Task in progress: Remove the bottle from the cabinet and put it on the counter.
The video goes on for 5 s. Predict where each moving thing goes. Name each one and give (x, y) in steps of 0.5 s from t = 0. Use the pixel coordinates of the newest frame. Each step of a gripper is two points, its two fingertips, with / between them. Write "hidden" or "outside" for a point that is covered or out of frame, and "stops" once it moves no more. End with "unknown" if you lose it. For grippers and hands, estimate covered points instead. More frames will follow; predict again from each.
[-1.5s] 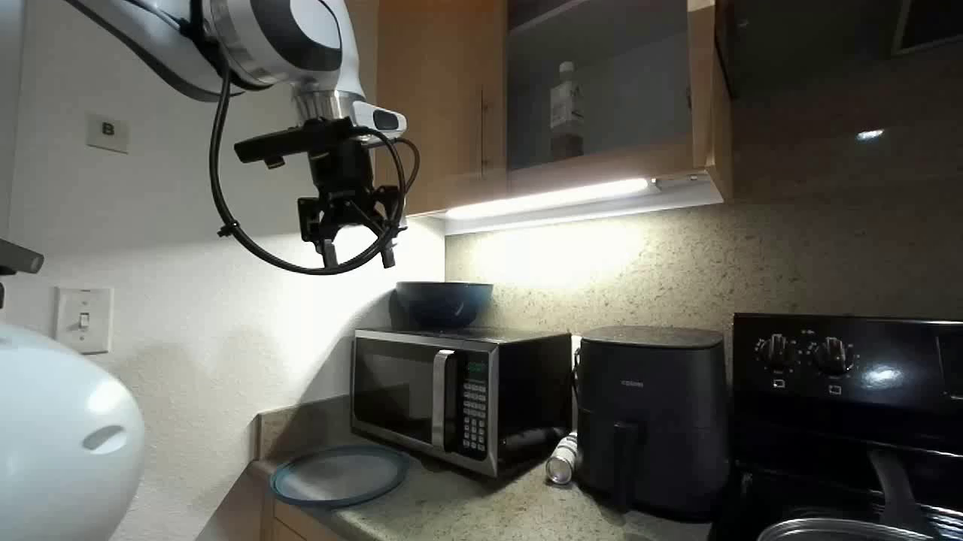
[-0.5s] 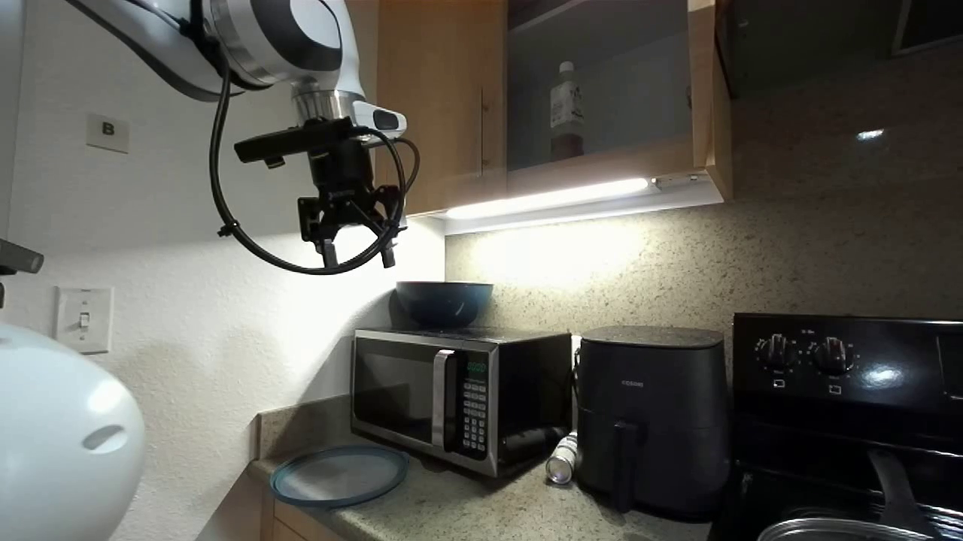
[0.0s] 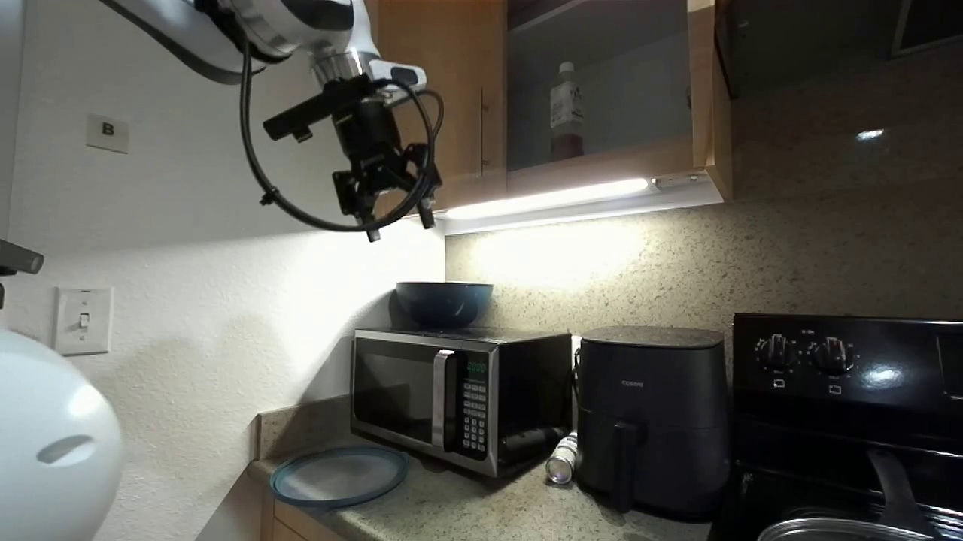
gripper: (429, 227)/(380, 240) (468, 93)/(423, 127) (473, 88)/(428, 120) (512, 72)/(471, 101) (528, 69)/(488, 100) (540, 63)/(499, 93) (556, 65)/(518, 91) (556, 69)/(519, 94) (563, 83)/(527, 101) (569, 94)/(533, 109) (576, 109)/(541, 123)

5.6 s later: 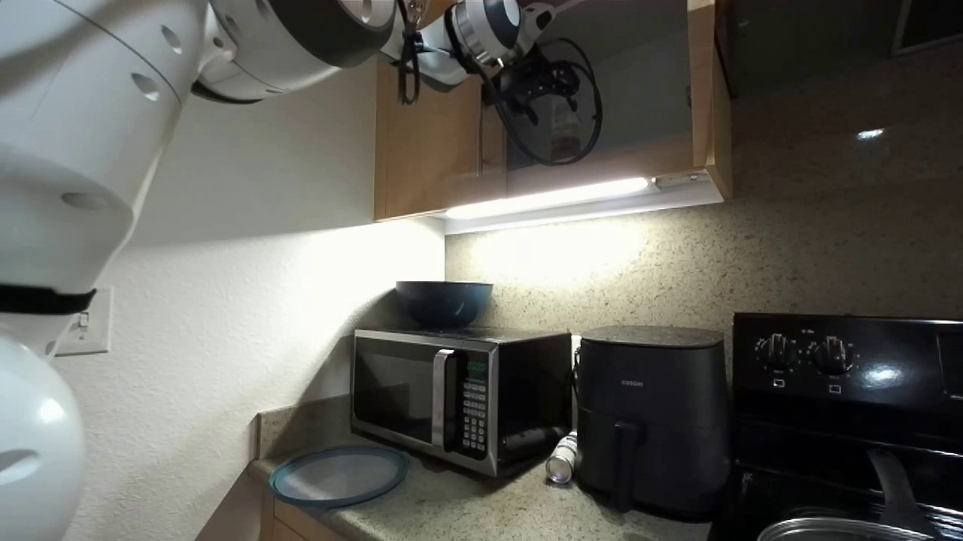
plastic bottle of milk tea: (564, 116) (561, 117) (560, 117) (559, 117) (557, 118) (555, 119) (546, 120) (547, 110) (546, 100) (535, 93) (510, 104)
gripper: (575, 109)/(539, 122) (573, 114)/(545, 122) (568, 117)/(550, 121) (572, 111)/(541, 120) (571, 111)/(534, 120) (572, 124)/(536, 129) (557, 125)/(536, 128) (554, 124)/(536, 127) (558, 94)/(539, 99) (544, 78)/(525, 82) (526, 99)/(508, 102)

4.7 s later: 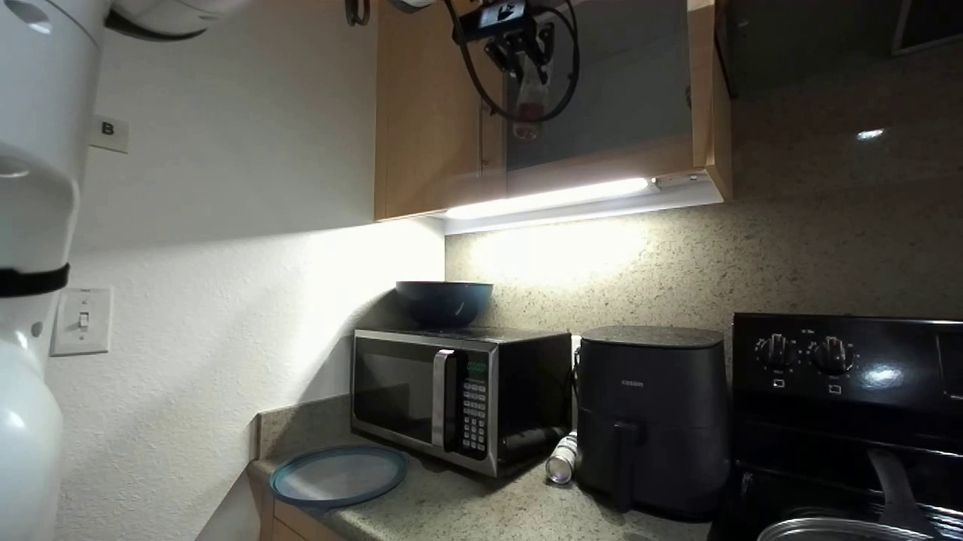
plastic bottle of milk tea: (531, 90) (499, 111) (466, 132) (455, 147) (424, 177) (421, 189) (421, 214) (415, 235) (409, 246) (405, 258) (395, 270)
gripper: (545, 81)/(526, 85) (507, 110)/(489, 112) (479, 121)/(461, 123) (472, 138)/(455, 140) (436, 171)/(418, 173) (433, 188)/(415, 188) (435, 209)/(417, 208) (422, 228)/(407, 226) (423, 232)/(409, 230) (415, 253)/(402, 251) (395, 268)/(388, 262)

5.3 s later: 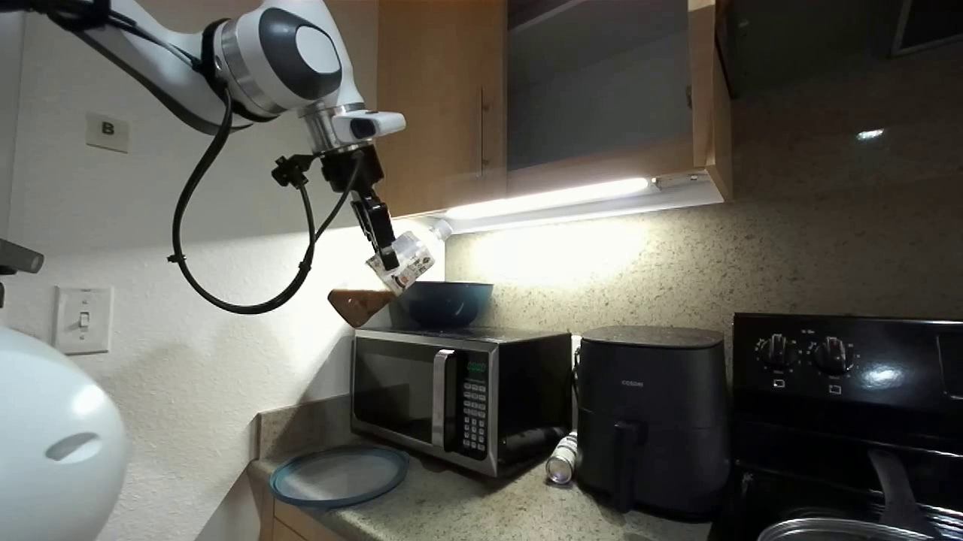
plastic bottle of milk tea: (390, 277) (439, 292) (469, 307) (496, 321) (530, 335) (535, 351) (545, 378) (549, 387) (550, 421) (554, 445) (561, 445)
gripper: (393, 268)/(387, 262) (439, 280)/(434, 278) (471, 302)/(469, 300) (486, 304)/(484, 303) (528, 335)/(528, 335) (528, 339)/(530, 339) (538, 365)/(542, 367) (541, 373)/(544, 374) (540, 412)/(544, 411) (546, 443)/(550, 441) (554, 434)/(559, 431)

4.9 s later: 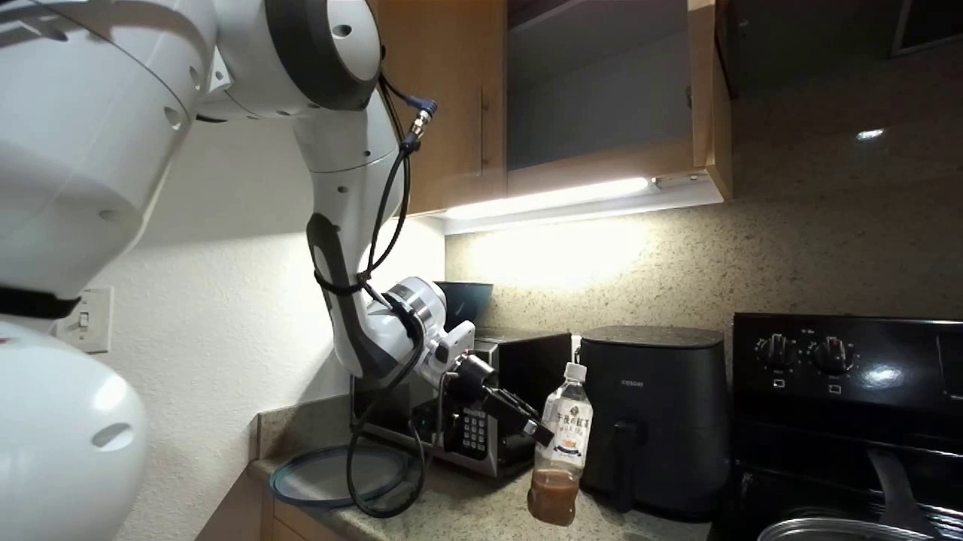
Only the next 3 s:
plastic bottle of milk tea: (561, 448) (562, 436) (561, 455) (558, 464) (555, 474) stops
gripper: (553, 438)/(557, 436) (552, 427)/(557, 424) (551, 448)/(557, 444) (544, 445)/(555, 438) (541, 444)/(553, 440) (504, 401)/(509, 411) (479, 349)/(484, 368)

